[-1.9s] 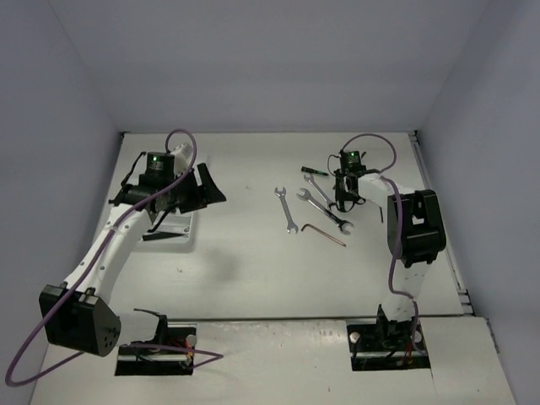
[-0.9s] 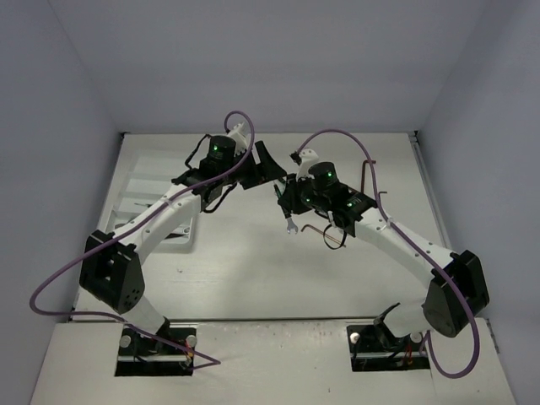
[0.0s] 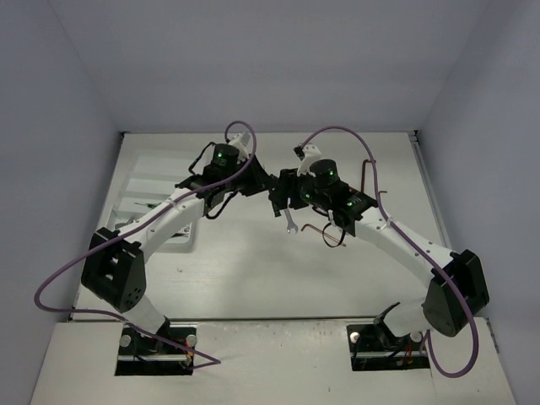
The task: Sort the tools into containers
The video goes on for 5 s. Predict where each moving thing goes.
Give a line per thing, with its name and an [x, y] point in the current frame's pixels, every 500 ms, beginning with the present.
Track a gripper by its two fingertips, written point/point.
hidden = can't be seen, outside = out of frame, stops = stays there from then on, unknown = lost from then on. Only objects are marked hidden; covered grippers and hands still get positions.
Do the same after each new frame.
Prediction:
black and green screwdriver: [273, 197] [163, 194] [152, 204] [157, 207] [157, 208] [157, 208] hidden hidden hidden hidden [157, 208]
black and green screwdriver: [285, 185] [285, 185] [285, 185] [285, 185] [285, 185] [285, 185] [286, 183] [286, 182] [280, 182] [266, 198] [261, 207]
robot's left gripper: [271, 184]/[274, 183] [158, 184]/[159, 181] [147, 203]/[152, 191] [148, 188]/[157, 173] [169, 203]/[184, 194] [177, 209]/[194, 204] [181, 210]/[198, 207] [183, 211]/[200, 209] [185, 200]/[203, 205] [209, 178]/[221, 196] [234, 187]/[236, 209]
robot's right gripper: [270, 196]/[284, 193] [279, 198]/[297, 195] [294, 195]/[312, 194] [289, 178]/[305, 185] [283, 170]/[294, 177] [286, 191]/[299, 188] [292, 191]/[301, 187] [289, 188]/[293, 185] [285, 187]/[287, 185] [261, 191]/[263, 189] [256, 209]/[257, 206]

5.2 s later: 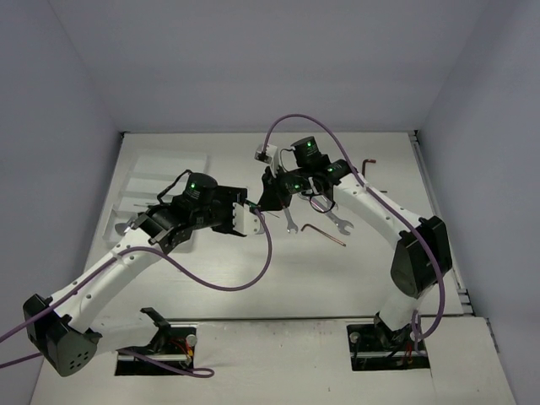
black and green screwdriver: [261, 208] [258, 212] [257, 213] [255, 216] [231, 213] [195, 205] [168, 199] [168, 200] [168, 201] hidden hidden
robot's left gripper: [238, 194]/[238, 215] [239, 192]/[237, 213] [238, 203]/[237, 207] [239, 200]/[238, 206] [220, 204]/[222, 210] [176, 182]/[182, 180] [160, 205]/[162, 201] [160, 213]/[162, 204] [159, 212]/[169, 188] [184, 184]/[211, 174] [191, 200]/[218, 195]
robot's right gripper: [256, 210]/[257, 207] [254, 213]/[255, 210] [252, 214]/[253, 211] [250, 222]/[255, 205] [308, 175]/[326, 165] [317, 181]/[339, 176] [320, 188]/[343, 184] [321, 191]/[344, 187] [320, 196]/[343, 192] [315, 220]/[333, 217] [313, 234]/[329, 231]

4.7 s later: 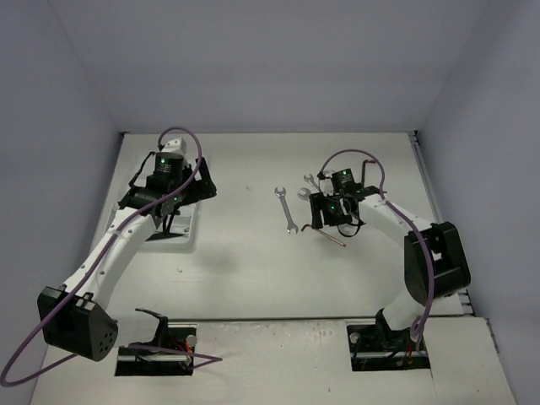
medium copper hex key: [323, 234] [322, 234] [302, 242] [297, 243] [298, 227] [289, 223] [283, 221] [280, 219] [209, 193] [167, 181] [170, 185]
robot's left gripper: [186, 194]/[214, 187] [192, 201]/[220, 196] [202, 205]/[230, 202] [203, 205]/[230, 202] [224, 204]/[249, 201] [255, 199]/[279, 194] [269, 203]/[284, 199] [279, 198]/[281, 197] [191, 164]/[192, 162] [154, 178]/[156, 172] [148, 177]/[157, 158]
robot's right gripper: [313, 227]/[330, 223] [314, 233]/[326, 231] [299, 239]/[303, 238] [296, 239]/[298, 238] [299, 230]/[301, 229] [286, 218]/[288, 217] [279, 215]/[282, 214] [273, 214]/[284, 210] [299, 197]/[323, 194] [319, 199]/[346, 200] [356, 195]/[381, 205]

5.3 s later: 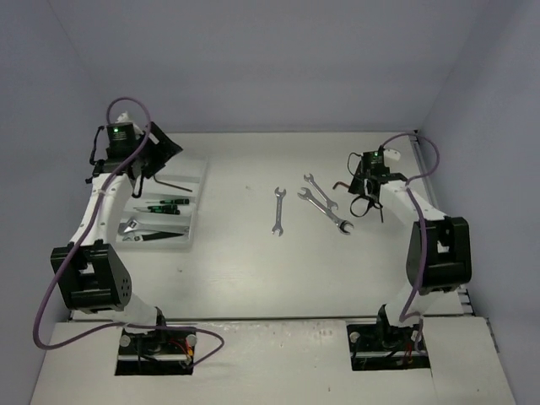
large copper hex key: hidden [364, 176] [357, 173] [333, 165] [300, 172] [287, 182] [276, 190] [268, 190] [231, 186] [181, 181] [172, 186]
robot's left gripper: [166, 165]/[182, 150] [195, 200]/[215, 191] [206, 200]/[226, 193] [235, 174]/[252, 165] [267, 170]/[282, 161] [261, 173]/[278, 165] [250, 174]/[268, 164] [268, 170]/[271, 168] [190, 156]/[191, 153] [160, 172]/[162, 166] [147, 184]/[156, 166]
robot's right gripper: [359, 192]/[380, 200] [353, 179]/[367, 183] [359, 180]/[362, 180] [329, 161]/[332, 160] [284, 194]/[287, 193] [278, 201]/[281, 199] [275, 196]/[278, 194] [270, 196]/[274, 195] [282, 188]/[306, 180] [315, 186]/[341, 183] [323, 187]/[349, 185]

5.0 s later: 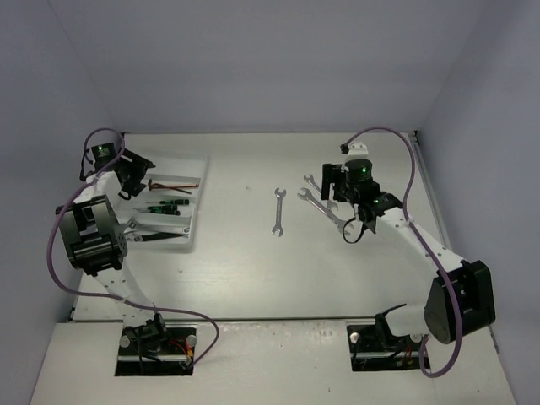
long copper hex key: hidden [356, 192] [356, 192] [352, 193] [347, 195] [341, 187] [317, 192] [294, 196] [286, 195] [251, 190] [171, 173]
robot's left gripper: [146, 184]/[155, 166] [159, 178]/[175, 164] [190, 194]/[210, 186] [196, 198]/[216, 192] [203, 200]/[223, 194] [228, 190]/[246, 183] [262, 172]/[277, 165] [275, 182]/[290, 175] [284, 179]/[286, 177] [236, 167]/[237, 165] [159, 167]/[160, 164]
robot's right gripper: [324, 186]/[350, 185] [341, 171]/[362, 172] [356, 179]/[371, 177] [349, 192]/[362, 189] [350, 194]/[352, 194] [339, 189]/[342, 188] [313, 191]/[315, 190] [291, 196]/[293, 195] [287, 196]/[289, 194] [304, 188]/[327, 181] [357, 193]/[382, 197]

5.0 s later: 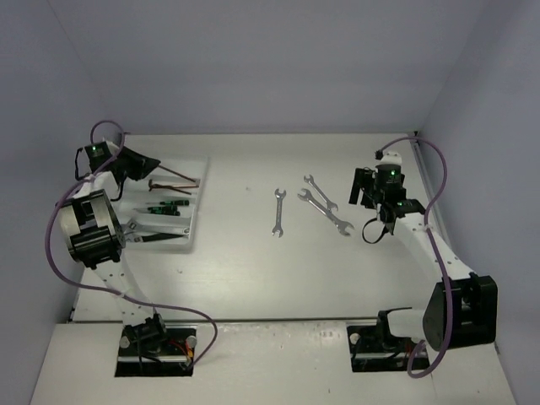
long copper hex key: [171, 172] [170, 185] [166, 185] [166, 185] hidden hidden [166, 185] stops
small copper hex key: hidden hidden [381, 206] [381, 206] [381, 206] [365, 196] [328, 187] [292, 189] [286, 192] [196, 171] [173, 185]
robot's left gripper: [160, 163]/[161, 160] [152, 181]/[159, 165] [142, 175]/[152, 156] [206, 170]/[224, 161] [233, 181]/[252, 176] [245, 183]/[264, 180] [267, 180]/[283, 175] [281, 176]/[297, 170] [287, 172]/[289, 171] [202, 159]/[204, 157] [154, 175]/[158, 166]
robot's right gripper: [354, 193]/[380, 196] [365, 196]/[391, 201] [365, 205]/[386, 210] [375, 208]/[387, 211] [377, 209]/[385, 211] [368, 208]/[370, 208] [324, 185]/[326, 185] [294, 193]/[295, 192] [286, 196]/[289, 194] [289, 203]/[306, 194] [297, 206]/[315, 198]

